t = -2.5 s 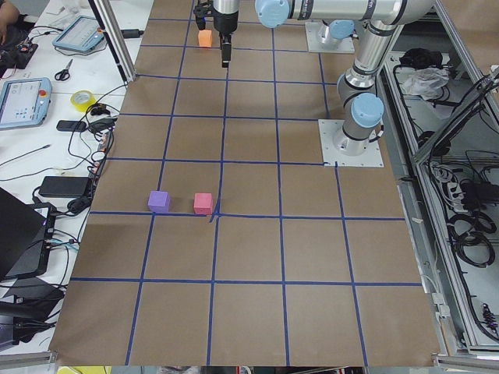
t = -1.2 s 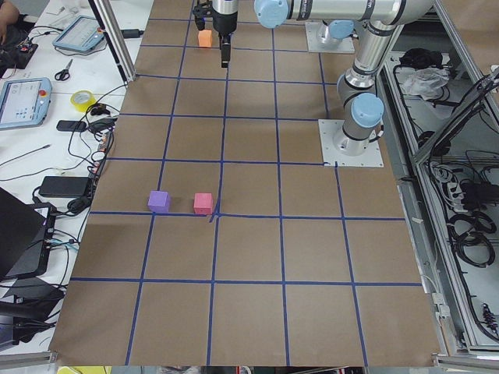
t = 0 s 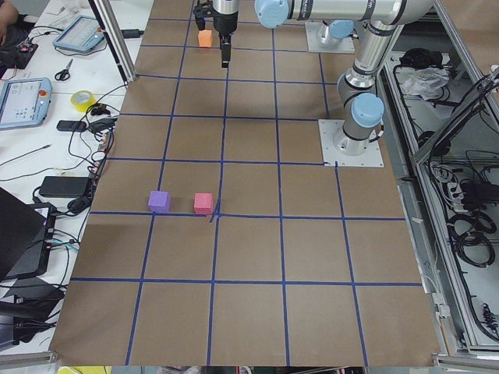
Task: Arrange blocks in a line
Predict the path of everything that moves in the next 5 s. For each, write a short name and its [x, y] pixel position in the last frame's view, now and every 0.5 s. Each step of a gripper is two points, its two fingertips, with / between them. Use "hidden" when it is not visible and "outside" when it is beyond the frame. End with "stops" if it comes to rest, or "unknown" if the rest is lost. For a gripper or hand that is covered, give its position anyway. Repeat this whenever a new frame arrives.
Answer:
orange block: [205, 38] [205, 38] [205, 38] [205, 38] [203, 44] [201, 49] [200, 57] [208, 73] [211, 77] stops
robot's right gripper: outside [196, 26]/[198, 16] [197, 37]/[199, 27] [204, 42]/[205, 32] [203, 43]/[204, 37] [195, 43]/[196, 37] [200, 61]/[202, 55] [209, 78]/[210, 72] [212, 83]/[212, 76] stops

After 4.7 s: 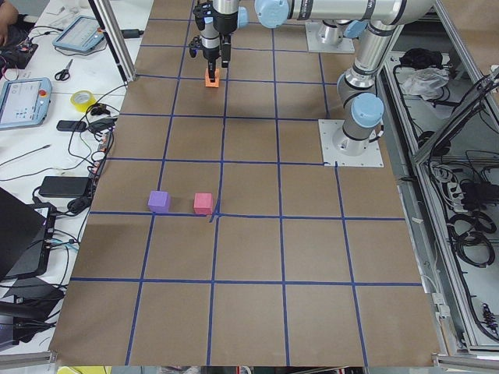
orange block: [212, 78] [212, 78] [212, 79] [212, 79] [212, 79] [212, 79] [212, 79] [212, 79] [212, 79] [212, 79] [202, 93]
robot's left gripper: [224, 68]/[222, 52] [224, 68]/[222, 51] [224, 68]/[222, 52] [225, 68]/[222, 52] [223, 68]/[221, 52] [204, 73]/[202, 56] [194, 73]/[196, 57] [198, 81]/[202, 67] [203, 82]/[206, 68] [208, 86]/[209, 71] [211, 89]/[211, 79]
robot's right gripper: [213, 83]/[214, 76] [213, 83]/[214, 75] [210, 79]/[211, 67] [212, 32]/[213, 21] outside outside stops

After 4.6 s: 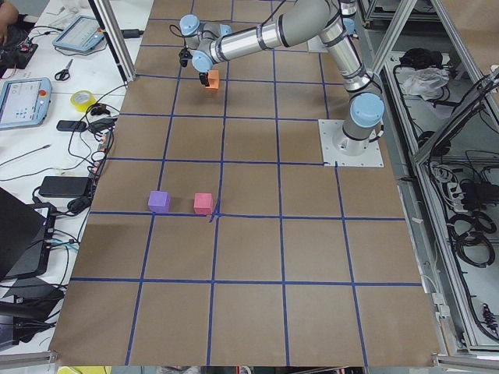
orange block: [212, 79] [200, 95] [189, 111] [177, 128] [177, 151] [177, 175] [178, 195] [180, 198] [181, 199] stops
robot's left gripper: [208, 86]/[209, 72] [211, 89]/[211, 79] [200, 91]/[200, 84] [177, 132]/[176, 123] [163, 172]/[162, 162] [171, 200]/[169, 189] [176, 205]/[177, 193] [176, 206]/[179, 195] [180, 208]/[183, 196] stops

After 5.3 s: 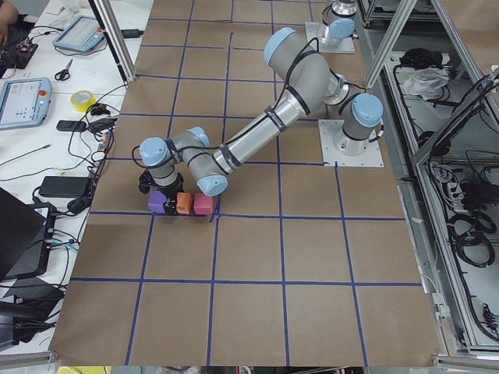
robot's left gripper: [177, 214]/[182, 195] [177, 197]/[182, 176] [196, 140]/[198, 120] [213, 87]/[213, 71] [228, 65]/[227, 50] [233, 59]/[231, 43] stops

